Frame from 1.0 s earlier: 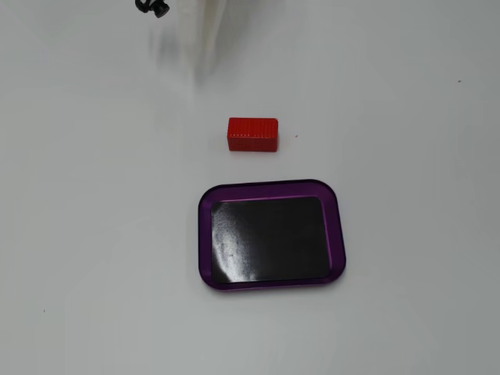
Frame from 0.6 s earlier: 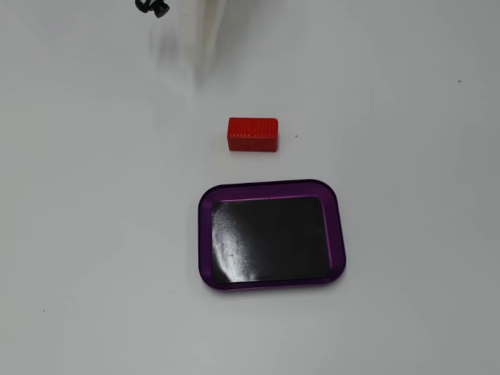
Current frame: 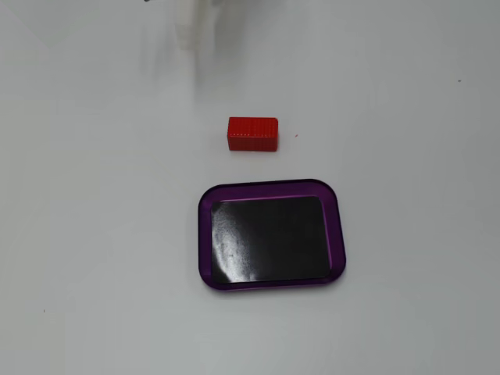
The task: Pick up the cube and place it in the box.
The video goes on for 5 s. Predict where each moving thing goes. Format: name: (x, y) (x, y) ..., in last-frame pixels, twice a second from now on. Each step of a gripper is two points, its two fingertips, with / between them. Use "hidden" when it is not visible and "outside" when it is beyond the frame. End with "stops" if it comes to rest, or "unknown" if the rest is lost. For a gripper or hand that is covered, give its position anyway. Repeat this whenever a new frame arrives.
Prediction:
white robot gripper: (187, 49)/(196, 48) (181, 52)/(198, 19) (217, 116)/(230, 69) (236, 139)/(247, 92) (255, 143)/(259, 96) (251, 142)/(259, 98) (191, 114)/(205, 81) (224, 126)/(230, 89) (241, 139)/(244, 98) (244, 150)/(247, 108) (253, 153)/(254, 112)

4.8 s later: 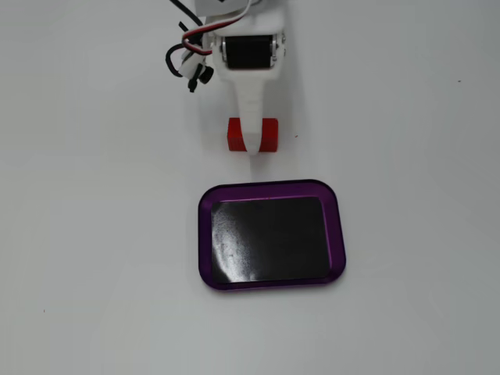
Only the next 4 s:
red block: (253, 134) (253, 134) (253, 117) (255, 113) (272, 161) (286, 208) (291, 238) stops
white robot gripper: (252, 154)/(254, 112) (253, 152)/(254, 113) (255, 137)/(254, 111) (259, 135)/(258, 110) (276, 183)/(273, 156) (290, 221)/(286, 188) (291, 216)/(286, 173) outside (240, 9)/(242, 17)

